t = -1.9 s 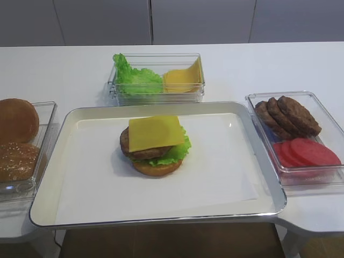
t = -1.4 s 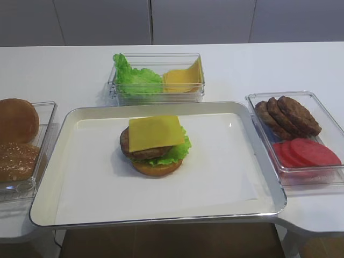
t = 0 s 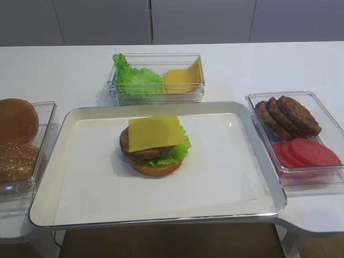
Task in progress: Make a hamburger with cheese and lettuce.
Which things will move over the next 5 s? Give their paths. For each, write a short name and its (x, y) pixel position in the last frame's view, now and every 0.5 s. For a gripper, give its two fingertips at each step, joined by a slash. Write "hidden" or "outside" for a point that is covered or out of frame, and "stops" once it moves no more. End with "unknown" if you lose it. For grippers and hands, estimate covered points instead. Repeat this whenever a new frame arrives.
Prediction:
sesame top bun: hidden hidden hidden hidden hidden hidden hidden (17, 87) (83, 78) (143, 91) (155, 109)
robot's left gripper: outside outside outside outside outside outside outside (5, 78)/(15, 71) (88, 78)/(96, 69) (141, 91)/(147, 81) (150, 108)/(156, 99)

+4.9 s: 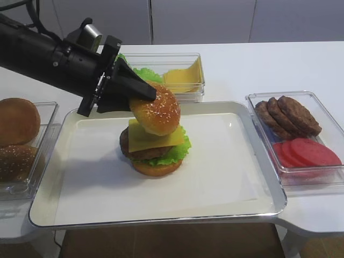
sesame top bun: (155, 108) (157, 113) (155, 118) (154, 119) (154, 119) (154, 119) (154, 120) (153, 122) (151, 124) (148, 123) (145, 123)
burger stack of bottom bun, lettuce, patty and cheese: (155, 146) (155, 146) (155, 146) (155, 146) (155, 146) (155, 146) (155, 146) (153, 147) (151, 147) (149, 146) (147, 145)
white paper sheet: (155, 164) (155, 164) (155, 164) (155, 164) (155, 164) (155, 164) (155, 164) (152, 166) (150, 166) (147, 165) (145, 164)
robot's left gripper: (149, 108)/(155, 99) (152, 112)/(157, 103) (150, 115)/(156, 106) (149, 118)/(155, 110) (149, 118)/(155, 110) (149, 118)/(155, 110) (148, 118)/(155, 110) (146, 123)/(153, 114) (145, 124)/(153, 115) (138, 121)/(146, 111) (136, 123)/(146, 110)

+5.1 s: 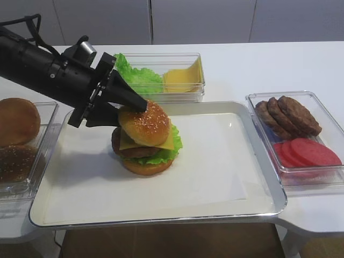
robot's left gripper: (135, 124)/(146, 110) (129, 132)/(142, 118) (119, 124)/(134, 111) (93, 131)/(111, 122) (54, 113)/(75, 108) (31, 97)/(57, 99) outside outside outside stops

